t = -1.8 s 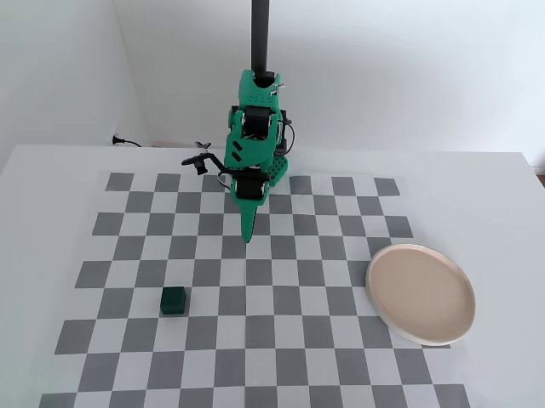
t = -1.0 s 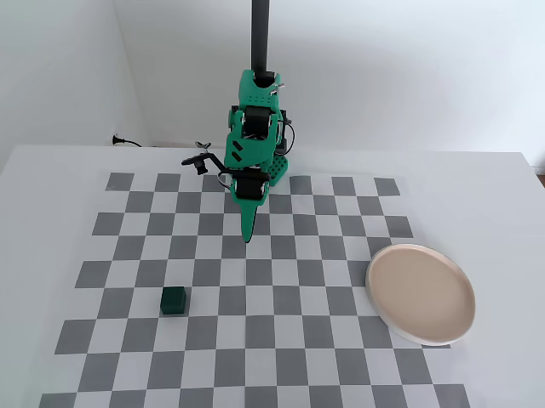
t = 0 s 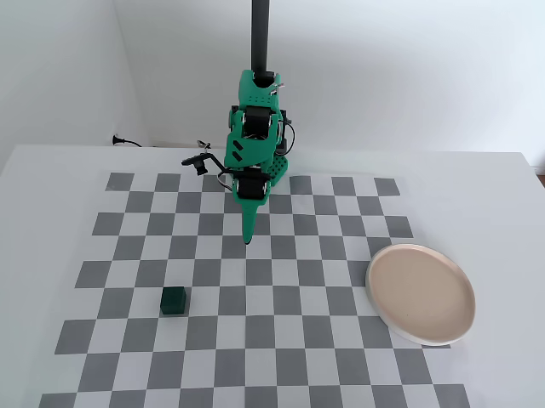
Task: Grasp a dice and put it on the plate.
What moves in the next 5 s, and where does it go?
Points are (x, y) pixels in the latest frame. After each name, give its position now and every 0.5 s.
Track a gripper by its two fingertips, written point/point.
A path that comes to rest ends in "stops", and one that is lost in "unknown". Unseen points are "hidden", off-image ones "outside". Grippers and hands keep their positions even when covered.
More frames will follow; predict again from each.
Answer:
gripper: (244, 244)/(244, 244) (239, 246)/(239, 246) (236, 246)/(236, 246) (251, 250)/(259, 250) (253, 245)/(287, 245) (238, 246)/(273, 249) (208, 257)/(243, 264) (171, 259)/(201, 272) (160, 266)/(188, 282) (165, 274)/(197, 291) (151, 282)/(182, 301)

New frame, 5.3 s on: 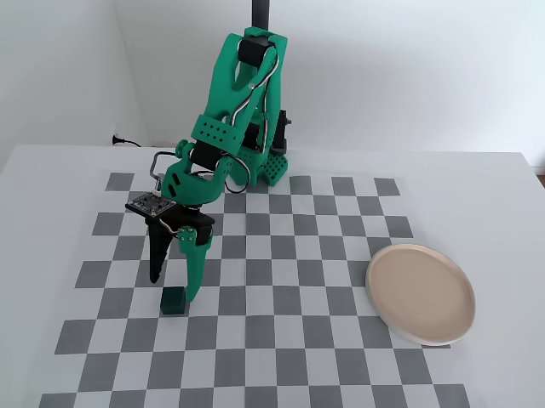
dark green cube: (173, 300) (174, 300) (176, 301) (178, 302) (179, 302) (178, 303) (188, 299) (229, 283) (295, 251) (346, 226) (383, 234)
gripper: (154, 285)/(184, 304) (155, 291)/(185, 309) (164, 296)/(195, 314) (167, 298)/(193, 312) (170, 300)/(194, 313) (170, 300)/(185, 308) (172, 299)/(187, 306) (217, 287)/(235, 291) (287, 252)/(307, 250) (335, 234)/(353, 227) (382, 233)/(397, 224)

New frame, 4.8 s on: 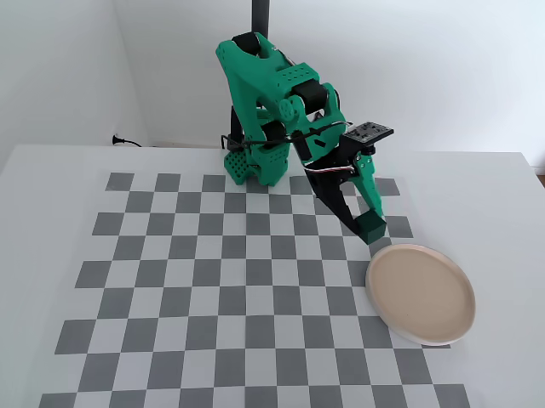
dark green cube: (370, 227) (403, 244) (394, 263) (393, 272) (401, 274) stops
gripper: (361, 235)/(377, 227) (398, 247)/(412, 237) (404, 275)/(419, 264) (403, 281)/(422, 268) (394, 262)/(404, 257) (364, 237)/(364, 237) (320, 218)/(320, 218) (296, 219)/(296, 219) (283, 225)/(283, 225) (266, 232)/(266, 232) (240, 244)/(240, 244)

